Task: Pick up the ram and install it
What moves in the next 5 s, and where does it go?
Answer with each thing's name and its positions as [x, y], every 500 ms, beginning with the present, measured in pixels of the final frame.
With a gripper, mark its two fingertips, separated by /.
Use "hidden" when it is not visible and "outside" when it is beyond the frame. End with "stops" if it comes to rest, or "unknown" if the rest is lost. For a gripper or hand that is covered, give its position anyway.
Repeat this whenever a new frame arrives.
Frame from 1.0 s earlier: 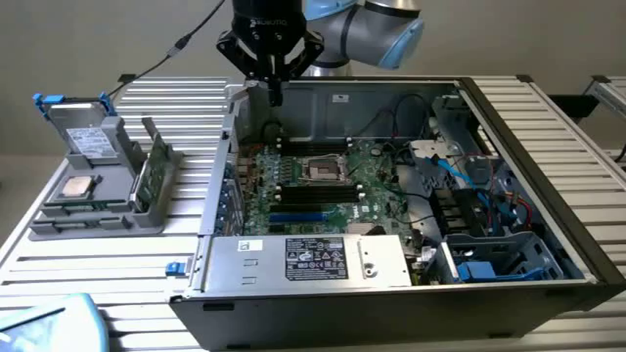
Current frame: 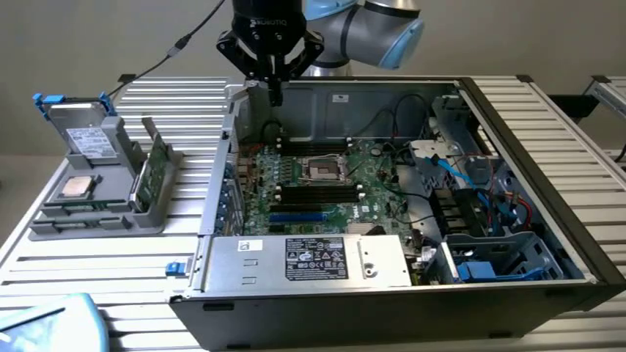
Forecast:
gripper: [278, 101]/[277, 101] [276, 101]/[276, 101] [266, 100]/[265, 100] [249, 100]/[249, 100] [234, 99]/[233, 99] [218, 99]/[217, 99] [202, 102]/[201, 102] [186, 103]/[185, 103] [169, 104]/[169, 104] [153, 106]/[153, 106] [137, 107]/[137, 107]

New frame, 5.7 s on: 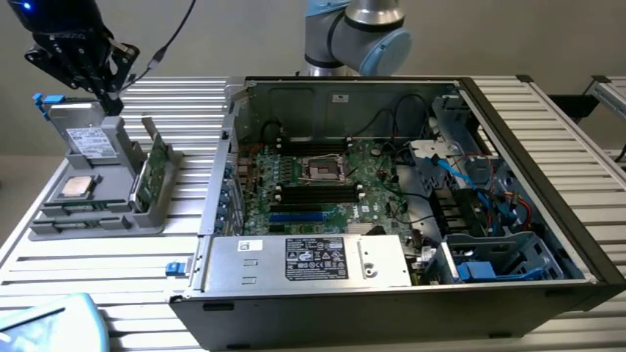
gripper: [117, 110]/[116, 110] [111, 114]/[111, 114] [100, 115]/[100, 115] [90, 117]/[89, 117] [81, 119]/[80, 119] [73, 121]/[73, 121] [69, 123]/[69, 123] [64, 125]/[64, 125] [61, 127]/[61, 127] [59, 130]/[58, 130] [56, 134]/[55, 134]

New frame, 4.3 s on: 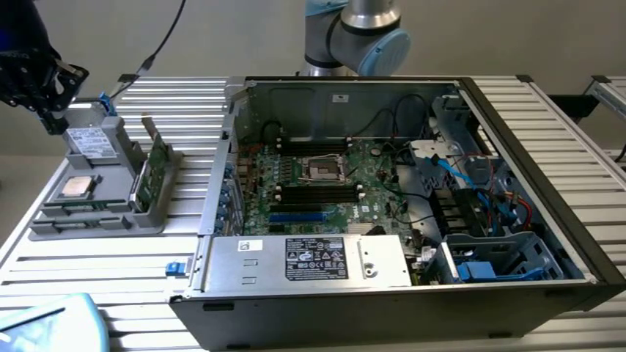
gripper: [60, 129]/[60, 129] [57, 132]/[56, 132] [54, 136]/[54, 136] [53, 139]/[53, 139] [52, 140]/[52, 140] stops

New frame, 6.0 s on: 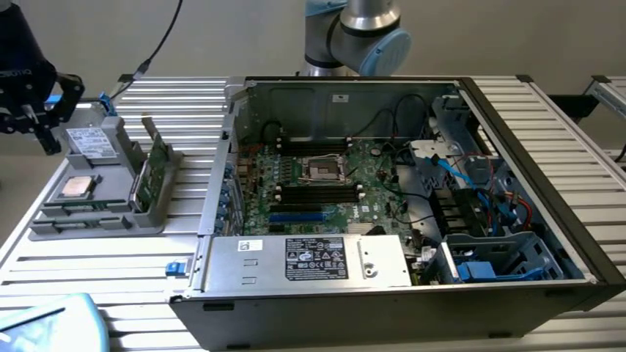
gripper: [55, 148]/[55, 148] [57, 150]/[56, 150] [58, 151]/[58, 152] [60, 153]/[59, 153] [61, 154]/[61, 154] [63, 155]/[62, 156] [64, 156]/[63, 157] [66, 156]/[65, 157] stops

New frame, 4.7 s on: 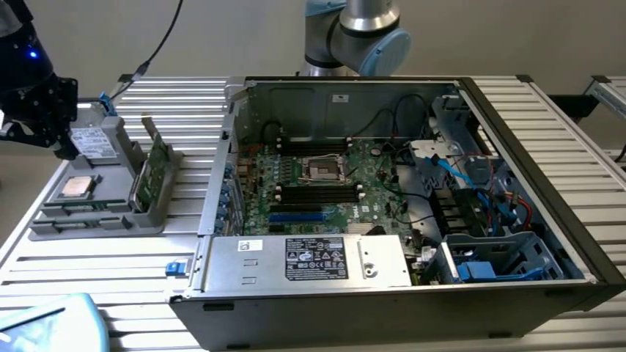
gripper: [70, 155]/[69, 155] [69, 155]/[68, 155] [62, 155]/[61, 155] [57, 156]/[57, 156] [56, 157]/[55, 157] [54, 158]/[54, 158] [53, 159]/[53, 160] [53, 159]/[53, 160] [54, 159]/[53, 161] [58, 154]/[49, 168] [60, 158]/[52, 172]

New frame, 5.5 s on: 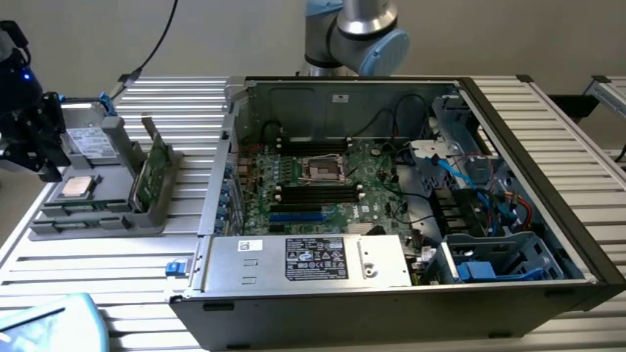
gripper: [62, 164]/[54, 178] [64, 170]/[56, 184] [67, 175]/[59, 189] [69, 179]/[62, 193] [72, 183]/[66, 197] [75, 187]/[69, 201] [78, 191]/[72, 205] [80, 195]/[75, 208] [82, 200]/[77, 214] [83, 206]/[78, 220] [85, 211]/[80, 224]

